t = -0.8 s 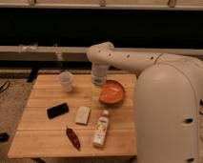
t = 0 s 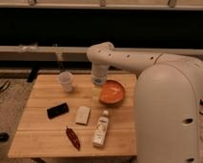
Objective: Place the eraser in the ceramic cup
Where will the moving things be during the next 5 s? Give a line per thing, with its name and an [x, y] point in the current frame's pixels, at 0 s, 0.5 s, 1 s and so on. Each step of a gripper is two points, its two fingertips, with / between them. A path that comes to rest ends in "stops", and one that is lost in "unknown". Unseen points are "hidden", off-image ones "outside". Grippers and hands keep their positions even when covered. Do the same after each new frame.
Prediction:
robot's right gripper: [95, 103]/[97, 87] [95, 103]/[97, 87] [95, 103]/[97, 87] [95, 103]/[97, 86] [88, 102]/[87, 83] [71, 109]/[65, 88] [55, 115]/[46, 96] [47, 113]/[39, 96] [49, 116]/[41, 100] [50, 121]/[43, 105] [51, 121]/[45, 106]

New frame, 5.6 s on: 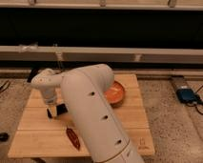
black eraser: [57, 111] [54, 104] [47, 99] [42, 97] [41, 96] [41, 92] [45, 83] [51, 77] [54, 75] [58, 74] [57, 73]
robot's right gripper: [54, 117]/[51, 106] [49, 107]/[49, 105] [38, 101]/[38, 99] [34, 98]/[33, 97] [34, 99]/[33, 97] [34, 94]/[33, 92] [38, 84]/[38, 83] [44, 77]/[44, 76] [48, 75]/[48, 73] [53, 79]/[50, 68] [52, 81]/[49, 66]

